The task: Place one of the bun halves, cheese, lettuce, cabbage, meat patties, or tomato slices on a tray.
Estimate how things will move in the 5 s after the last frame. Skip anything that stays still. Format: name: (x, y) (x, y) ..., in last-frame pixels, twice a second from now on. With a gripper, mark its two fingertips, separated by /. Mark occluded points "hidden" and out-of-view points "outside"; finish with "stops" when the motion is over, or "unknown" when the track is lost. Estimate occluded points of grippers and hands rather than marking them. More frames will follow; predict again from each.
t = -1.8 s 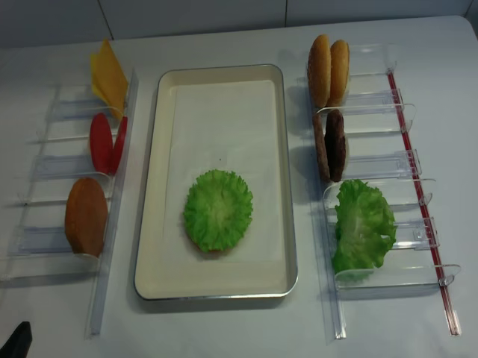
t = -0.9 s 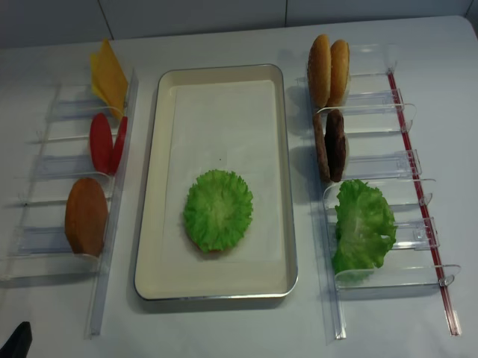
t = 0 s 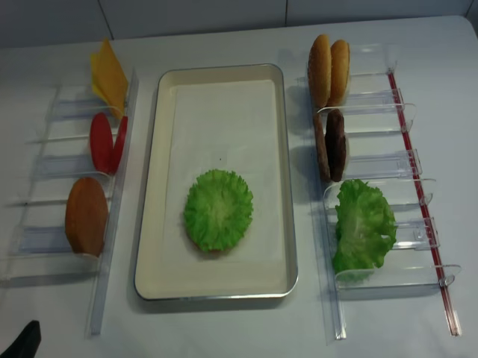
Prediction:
red tomato slice: (118, 145) (118, 145) (118, 145) (118, 145) (118, 145) (118, 145) (118, 145) (118, 145) hidden (149, 145) (164, 139)
black robot gripper: (37, 321)/(32, 322) (60, 241)/(13, 223) (96, 179)/(58, 167) (135, 159)/(112, 136) (144, 155)/(126, 134) (138, 157)/(119, 141) (133, 155)/(117, 142) (126, 147)/(118, 142) (128, 143)/(124, 141) (145, 139)/(142, 136) (166, 131)/(162, 132)

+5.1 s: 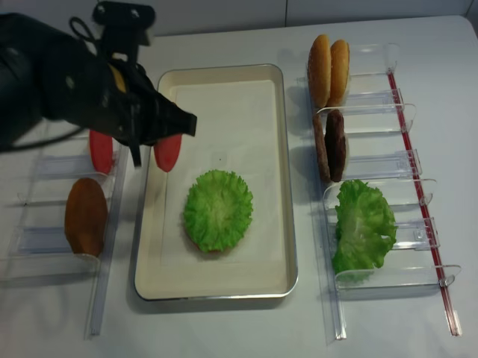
red tomato slice: (169, 136) (210, 133) (209, 162) (211, 183) (213, 192) (213, 198) (213, 203) stops
black robot gripper: (171, 129)/(167, 131) (202, 120)/(200, 126) (202, 147)/(200, 153) (204, 167)/(202, 174) (207, 176)/(205, 182) (207, 182)/(204, 188) (206, 188)/(204, 194) (211, 179)/(198, 187) (215, 164)/(186, 171) (194, 145)/(167, 141) (143, 104)/(128, 82)

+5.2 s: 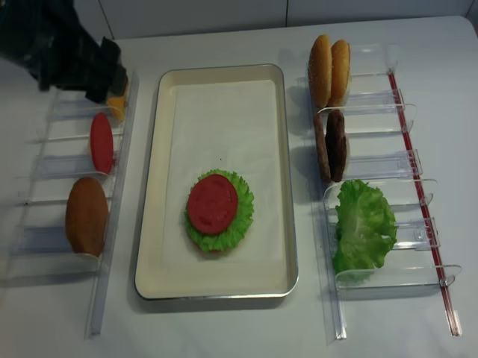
black robot gripper: (122, 87)/(112, 58) (95, 130)/(70, 110) (63, 212)/(22, 225) (52, 286)/(42, 292) (49, 328)/(45, 328) (51, 338)/(47, 338) (51, 337)/(47, 337) (41, 329)/(38, 329) (36, 324)/(33, 324) stops

